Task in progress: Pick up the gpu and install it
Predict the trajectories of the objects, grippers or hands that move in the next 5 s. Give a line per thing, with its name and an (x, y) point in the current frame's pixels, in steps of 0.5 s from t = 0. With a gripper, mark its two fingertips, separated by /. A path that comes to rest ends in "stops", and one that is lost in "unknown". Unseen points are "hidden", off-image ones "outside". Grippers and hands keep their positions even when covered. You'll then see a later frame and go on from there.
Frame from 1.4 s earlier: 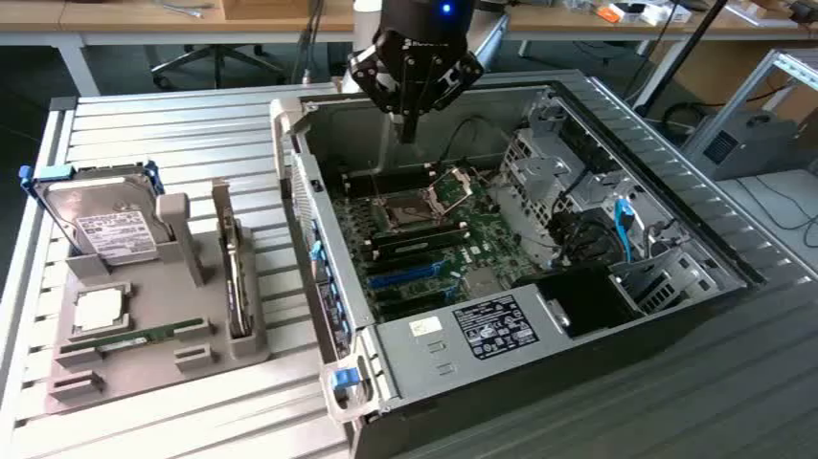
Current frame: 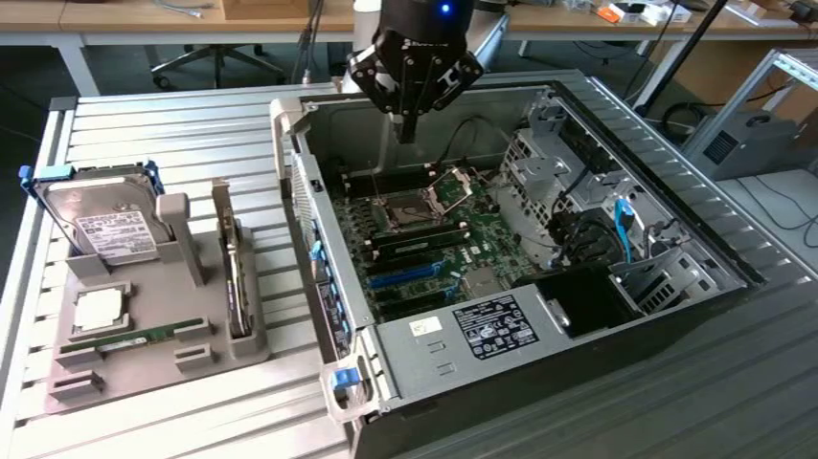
gripper: (403, 134)/(402, 134) (392, 135)/(392, 135) (378, 136)/(377, 136) (360, 138)/(359, 138) (344, 140)/(343, 140) (323, 142)/(322, 142) (305, 143)/(304, 143) (290, 145)/(289, 145) (275, 146)/(274, 146) (261, 148)/(261, 148) (245, 149)/(245, 149)

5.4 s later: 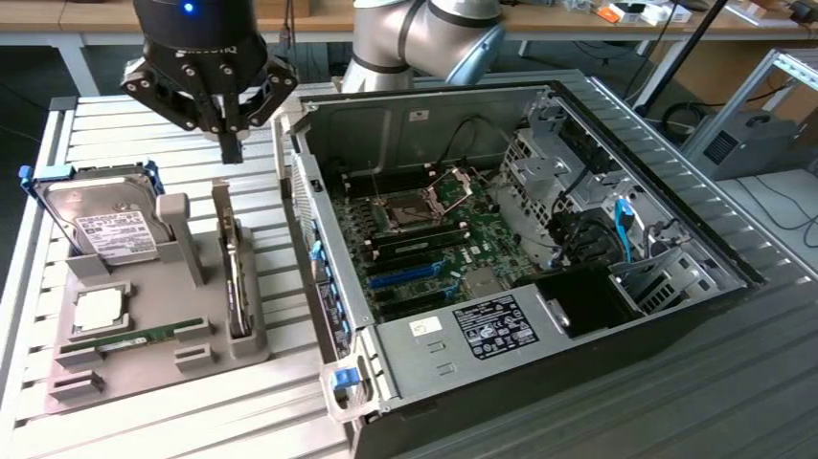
gripper: (233, 151)/(233, 151) (214, 152)/(214, 153) (202, 154)/(202, 154) (202, 156)/(201, 156) (200, 165)/(199, 165) (197, 171)/(197, 172) (197, 174)/(196, 174) (197, 174)/(196, 174) (197, 174)/(196, 174) (205, 174)/(187, 175) (216, 172)/(175, 175)

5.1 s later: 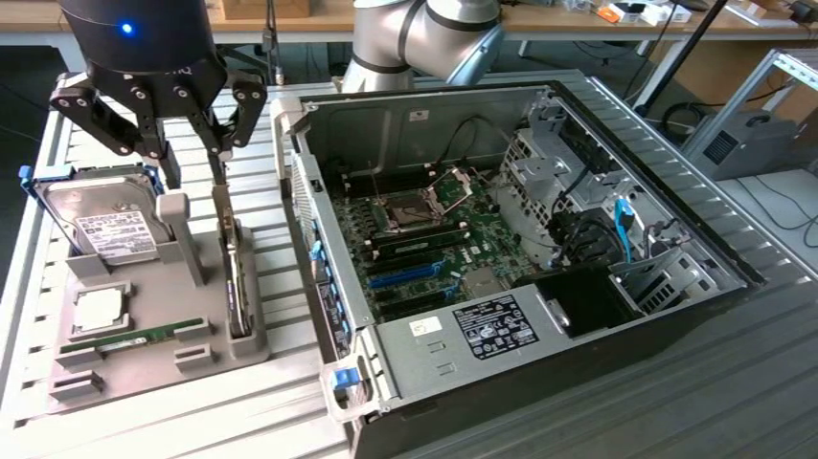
gripper: (216, 172)/(175, 175) (216, 172)/(175, 175) (216, 173)/(176, 176) (217, 175)/(176, 178) (217, 178)/(178, 181) (218, 179)/(178, 182) (218, 181)/(179, 185) (219, 184)/(180, 188) (220, 187)/(181, 190) stops

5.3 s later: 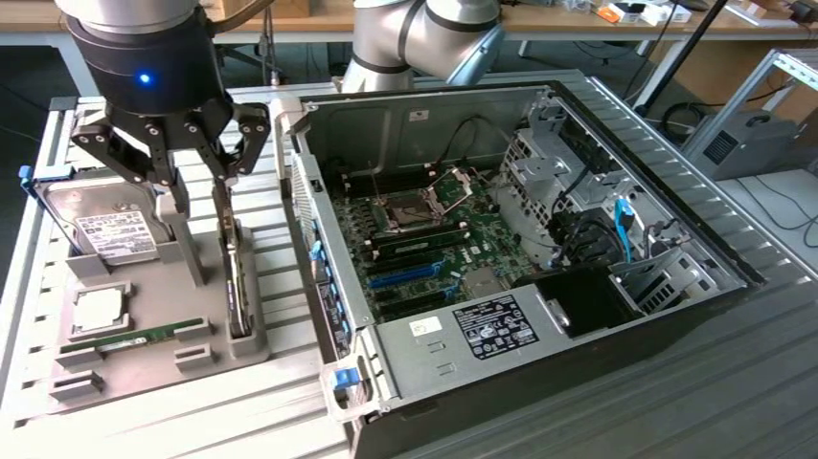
gripper: (222, 194)/(183, 197) (222, 197)/(184, 200) (223, 199)/(185, 202) (223, 199)/(185, 202) (223, 199)/(185, 202) (223, 200)/(186, 203) (224, 204)/(187, 208) (226, 210)/(189, 214) (227, 217)/(192, 220) (229, 225)/(195, 228) (231, 230)/(197, 234)

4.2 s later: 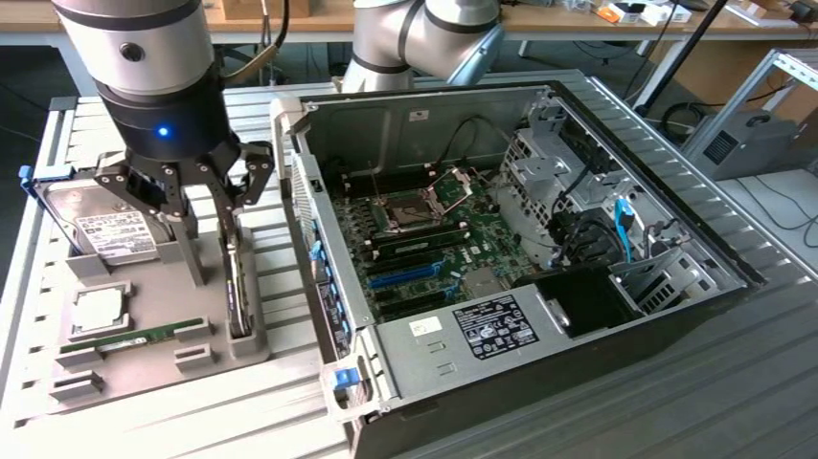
gripper: (228, 220)/(193, 224) (230, 227)/(195, 231) (231, 232)/(197, 236) (231, 232)/(197, 236) (232, 234)/(198, 238) (234, 244)/(200, 248) (235, 245)/(201, 249) (239, 244)/(204, 249) (241, 244)/(206, 248) (242, 248)/(208, 252) (243, 254)/(210, 258)

